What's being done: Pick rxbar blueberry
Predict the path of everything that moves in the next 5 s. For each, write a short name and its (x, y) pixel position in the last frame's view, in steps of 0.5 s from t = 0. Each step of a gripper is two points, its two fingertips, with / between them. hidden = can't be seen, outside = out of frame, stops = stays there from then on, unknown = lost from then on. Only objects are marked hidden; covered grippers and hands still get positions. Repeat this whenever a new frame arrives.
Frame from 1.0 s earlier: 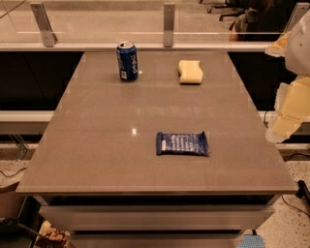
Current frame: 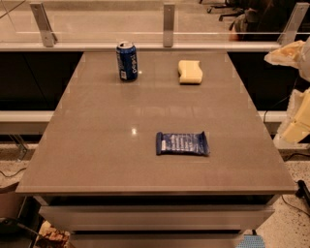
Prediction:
robot gripper: (266, 58)/(277, 144) (259, 67)/(271, 149) (252, 76)/(266, 153) (250, 83)/(260, 159) (248, 90)/(254, 164) (238, 92)/(248, 165) (229, 94)/(241, 166) (221, 98)/(234, 168) (213, 103)/(226, 170) (200, 105)/(211, 170) (192, 108)/(203, 172)

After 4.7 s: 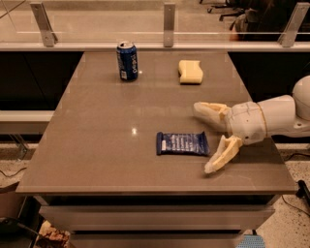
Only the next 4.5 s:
blue RXBAR blueberry bar: (183, 144) (183, 144) (183, 144) (183, 145) (183, 147) (181, 144) (181, 144) (182, 139) (183, 133) (184, 126)
robot gripper: (195, 106)/(206, 170) (190, 108)/(201, 173) (186, 111)/(196, 175) (180, 122)/(189, 168) (176, 134)/(182, 160) (175, 132)/(178, 152) (173, 132)/(177, 152) (174, 127)/(178, 147) (175, 120)/(180, 140) (176, 113)/(181, 134)

